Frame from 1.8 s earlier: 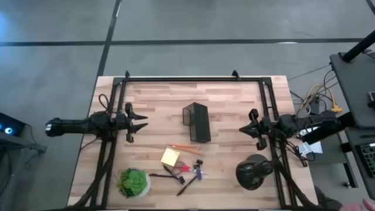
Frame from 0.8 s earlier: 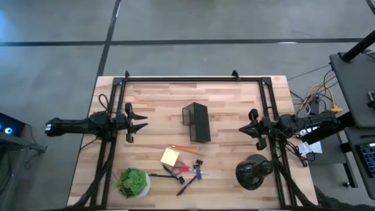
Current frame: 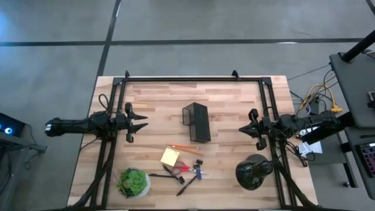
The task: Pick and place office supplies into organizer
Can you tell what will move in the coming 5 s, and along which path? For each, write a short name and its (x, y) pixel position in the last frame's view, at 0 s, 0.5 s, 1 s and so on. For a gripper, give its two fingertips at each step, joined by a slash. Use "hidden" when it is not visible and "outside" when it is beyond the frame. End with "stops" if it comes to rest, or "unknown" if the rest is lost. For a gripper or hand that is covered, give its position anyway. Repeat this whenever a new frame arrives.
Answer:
robot's left gripper: (148, 119)/(148, 124) (148, 119)/(148, 124) (148, 119)/(148, 124) (148, 119)/(148, 124) (148, 119)/(148, 124) (144, 113)/(144, 118) (135, 106)/(134, 109) (135, 99)/(134, 101) (136, 98)/(135, 99) (140, 97)/(139, 99) (162, 106)/(163, 107)
robot's right gripper: (239, 130)/(239, 130) (239, 130)/(239, 130) (239, 130)/(239, 130) (239, 130)/(239, 130) (239, 130)/(239, 130) (239, 130)/(239, 130) (239, 127)/(239, 127) (239, 127)/(239, 126) (239, 126)/(239, 126) (240, 125)/(240, 125) (243, 123)/(243, 123)

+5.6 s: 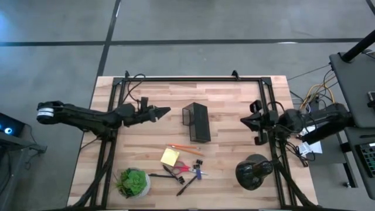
black mesh desk organizer: (197, 122) (197, 122) (197, 122) (197, 122) (197, 122) (197, 122) (197, 122) (197, 122) (198, 122) (202, 121) (206, 121)
robot's left gripper: (169, 108)/(170, 108) (170, 109)/(170, 109) (169, 108)/(169, 109) (168, 108)/(168, 109) (168, 108)/(168, 109) (169, 120)/(171, 120) (176, 121)/(178, 120) (179, 122)/(182, 120) (183, 118)/(186, 116) (189, 113)/(192, 112) (193, 114)/(196, 114)
robot's right gripper: (239, 120)/(239, 120) (234, 111)/(234, 111) (235, 106)/(235, 106) (226, 104)/(226, 104) (217, 110)/(219, 107) (221, 115)/(225, 113) (223, 118)/(228, 116) stops

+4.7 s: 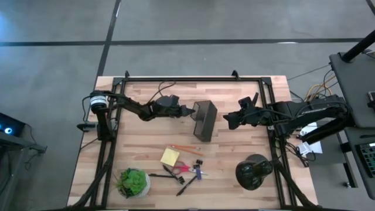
black mesh desk organizer: (204, 120) (208, 121) (217, 123) (217, 123) (218, 123) (215, 120) (197, 104) (187, 111) (186, 114) stops
robot's left gripper: (191, 111)/(195, 111) (197, 113)/(200, 112) (203, 111)/(206, 112) (205, 111)/(208, 112) (214, 114)/(216, 115) (214, 115)/(214, 115) (195, 102)/(195, 102) (192, 109)/(192, 109) (181, 105)/(185, 111) (166, 110)/(166, 110) (166, 110)/(166, 110)

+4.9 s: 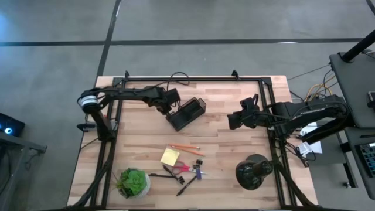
black mesh desk organizer: (186, 114) (191, 118) (192, 119) (192, 119) (192, 119) (185, 116) (187, 113) (191, 110) stops
robot's left gripper: (167, 109)/(167, 109) (178, 123)/(178, 123) (186, 113)/(186, 113) (167, 122)/(167, 122) (176, 124)/(176, 124) (177, 125)/(177, 125) (171, 128)/(171, 128) (187, 133)/(187, 133) (188, 121)/(188, 121) (180, 99)/(180, 99) (179, 89)/(179, 89)
robot's right gripper: (227, 116)/(233, 114) (227, 116)/(232, 114) (225, 118)/(230, 116) (214, 122)/(214, 122) (209, 117)/(209, 117) (195, 106)/(195, 106) (201, 104)/(201, 104) (202, 105)/(203, 105) (213, 105)/(213, 105) (214, 114)/(214, 114) (211, 116)/(211, 116)

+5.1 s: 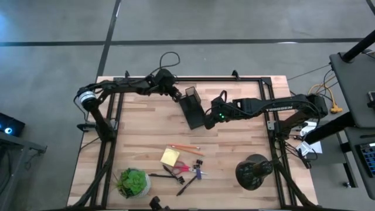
black mesh desk organizer: (192, 108) (193, 110) (197, 123) (197, 129) (197, 129) (199, 127) (200, 124) stops
robot's left gripper: (178, 90)/(178, 90) (181, 98)/(181, 98) (180, 119)/(180, 119) (174, 113)/(174, 113) (173, 109)/(173, 109) (173, 109)/(173, 109) (173, 111)/(173, 111) (169, 125)/(169, 128) (169, 140)/(168, 143) stops
robot's right gripper: (208, 117)/(208, 116) (206, 114)/(206, 114) (207, 112)/(207, 112) (210, 124)/(210, 124) (210, 137)/(211, 137) (214, 122)/(214, 122) (209, 114)/(209, 114) (213, 129)/(215, 125) (218, 140)/(221, 136) stops

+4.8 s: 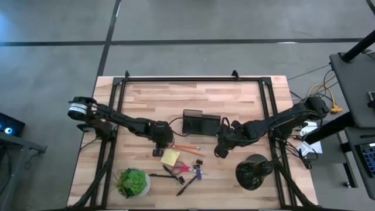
orange pencil: (185, 147) (186, 144) (187, 142) stops
robot's left gripper: (169, 141)/(169, 144) (171, 144)/(171, 146) (171, 144)/(171, 144) (173, 137)/(173, 137) (171, 137)/(171, 137) (170, 136)/(170, 136) (170, 132)/(170, 132) stops
robot's right gripper: (219, 142)/(222, 138) (219, 142)/(222, 138) (219, 142)/(222, 138) (218, 140)/(221, 136) (211, 146)/(213, 140) (202, 146)/(204, 139) (201, 146)/(203, 139) (196, 147)/(198, 140) (199, 143)/(200, 138) (200, 141)/(200, 140) (201, 139)/(201, 139)

